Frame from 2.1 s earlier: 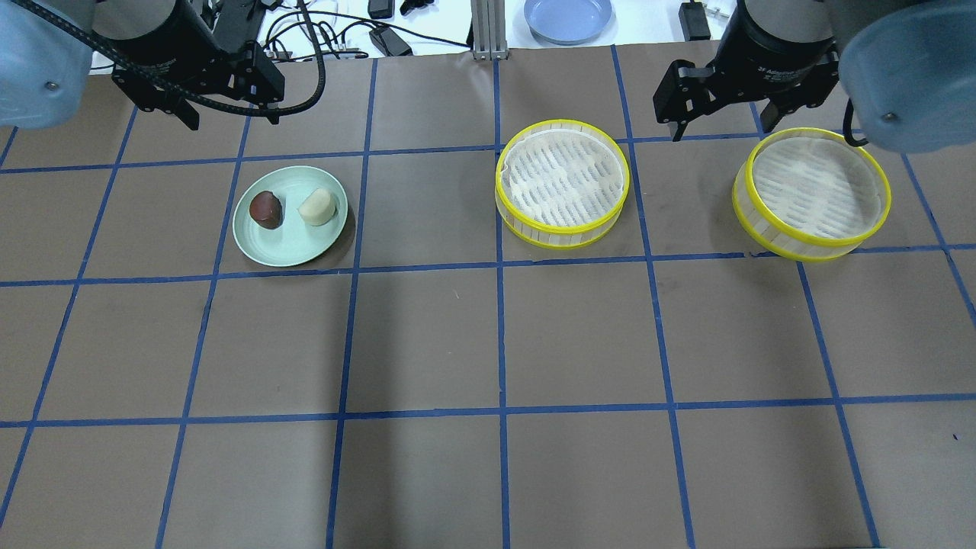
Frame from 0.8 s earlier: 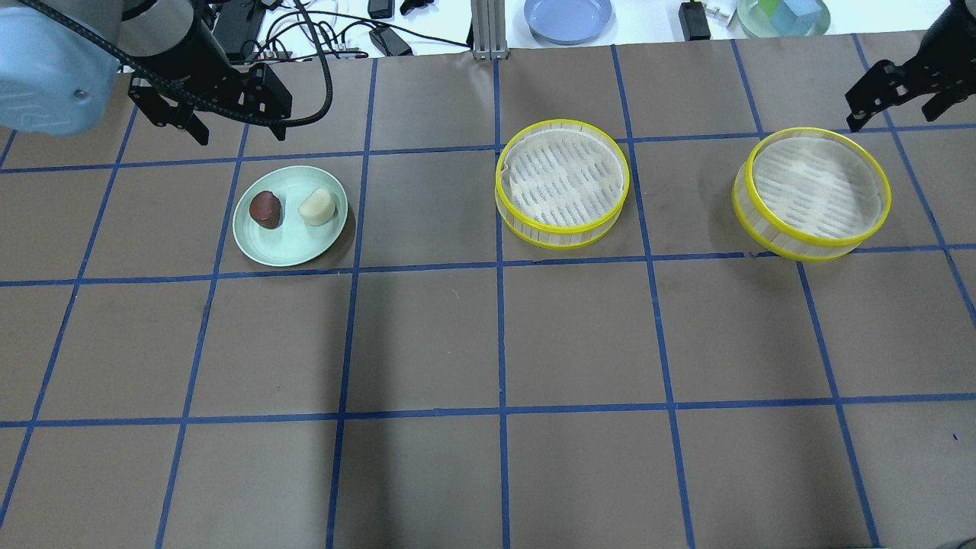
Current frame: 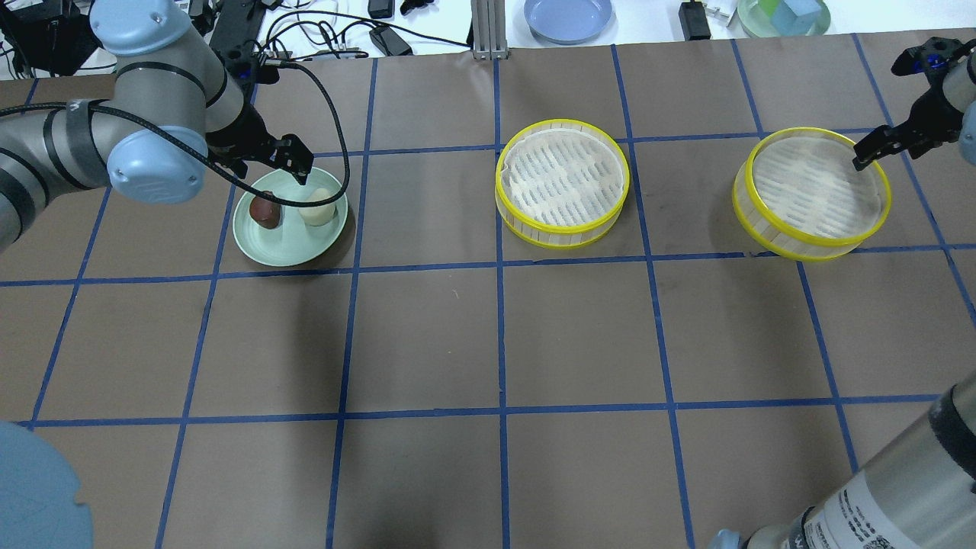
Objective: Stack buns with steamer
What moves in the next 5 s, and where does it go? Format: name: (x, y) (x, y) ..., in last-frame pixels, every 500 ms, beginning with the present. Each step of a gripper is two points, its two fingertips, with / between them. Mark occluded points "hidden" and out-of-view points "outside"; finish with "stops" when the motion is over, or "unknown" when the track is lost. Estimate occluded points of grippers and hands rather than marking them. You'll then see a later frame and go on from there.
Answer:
white bun: (317, 206) (317, 206) (316, 207) (350, 182) (393, 149) (451, 132) (514, 159) (530, 180) (530, 185) stops
yellow-rimmed steamer basket: (811, 194) (811, 194) (811, 194) (813, 191) (815, 187) (813, 181) (797, 170) (769, 162) (738, 150) (701, 138) (622, 138)
robot's left gripper: (246, 173)/(302, 178) (269, 181)/(314, 198) (287, 195)/(326, 211) (302, 191)/(312, 195) (342, 133)/(348, 133) (450, 121)/(454, 120) (520, 155)/(524, 154) (515, 171)/(546, 163) (507, 154)/(554, 143) (463, 135)/(513, 130) (321, 131)/(371, 130)
robot's right gripper: (860, 164)/(912, 153) (853, 176)/(899, 167) (862, 180)/(880, 176) (867, 181)/(871, 181) (870, 180)/(875, 179) (878, 166)/(883, 166) (860, 155)/(865, 154) (839, 149)/(844, 148) (822, 140)/(826, 139) (772, 133)/(777, 132) (687, 137)/(692, 138)

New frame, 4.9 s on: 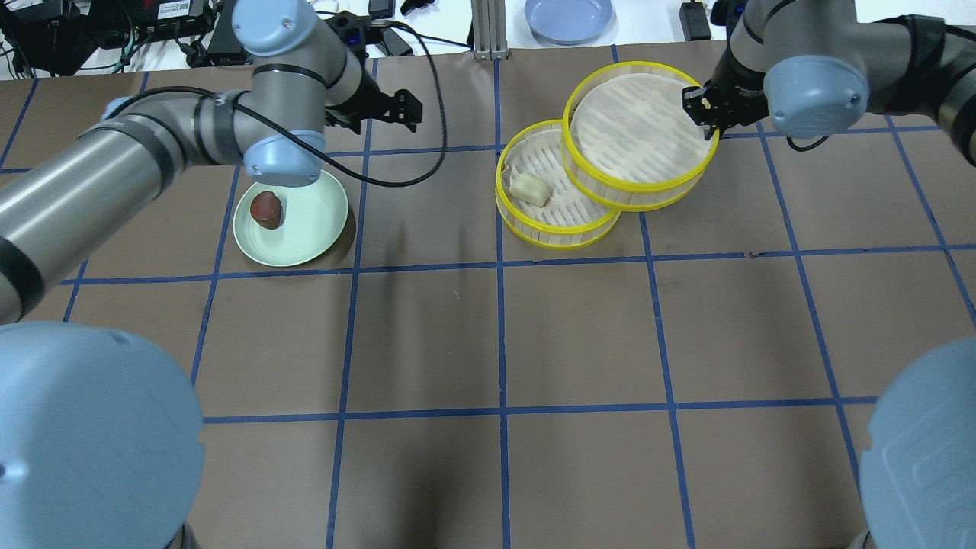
brown bun: (265, 209) (265, 209) (265, 209) (265, 209) (265, 209) (263, 204) (251, 177) (253, 151) (276, 137) (322, 129) (379, 124)
yellow-rimmed steamer basket: (639, 136) (582, 143) (569, 148) (568, 151) stops
robot's left gripper: (357, 128)/(407, 125) (255, 151)/(304, 153) (239, 182)/(285, 188) (241, 195)/(287, 200) (246, 202)/(288, 207) (263, 204)/(275, 206) (248, 173)/(256, 174) (250, 144)/(255, 143) (274, 128)/(280, 128) (298, 118)/(304, 117) (352, 113)/(358, 111)
robot's right gripper: (707, 135)/(712, 135) (649, 149)/(654, 150) (637, 155)/(642, 156) (636, 159)/(641, 160) (635, 163)/(640, 163) (635, 161)/(640, 162) (634, 161)/(638, 161) (634, 163)/(638, 164) (634, 164)/(639, 164) (629, 168)/(644, 170) (617, 148)/(668, 153)

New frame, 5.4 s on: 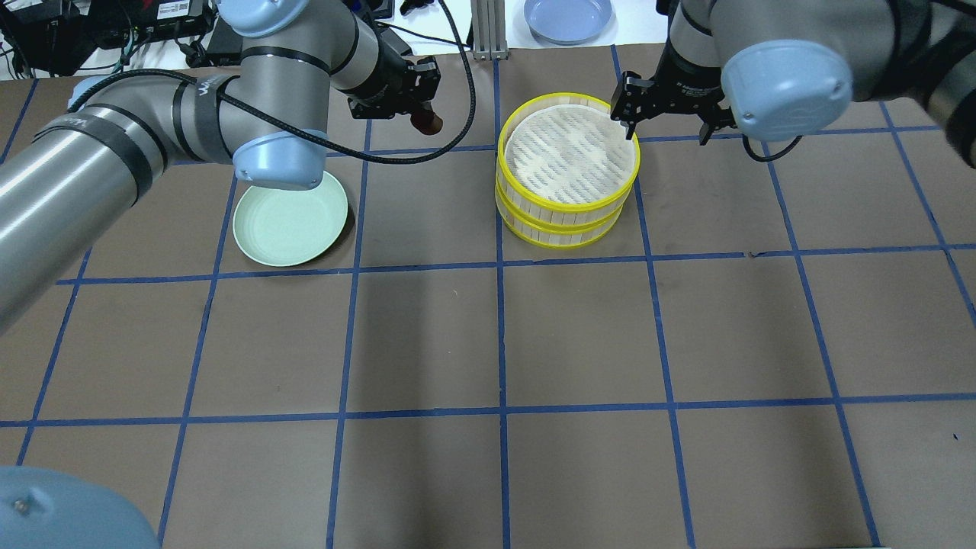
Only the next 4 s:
brown bun: (427, 119) (494, 124) (528, 136) (551, 145) stops
robot's left gripper: (418, 111)/(424, 108) (487, 114)/(492, 110) (534, 138)/(540, 134) (516, 146)/(558, 121) (421, 130)/(475, 111) (290, 131)/(356, 125) (256, 143)/(330, 137) (254, 160)/(328, 156) (244, 166)/(317, 161)
robot's right gripper: (632, 135)/(699, 140) (659, 142)/(739, 143) (669, 165)/(753, 157) stops

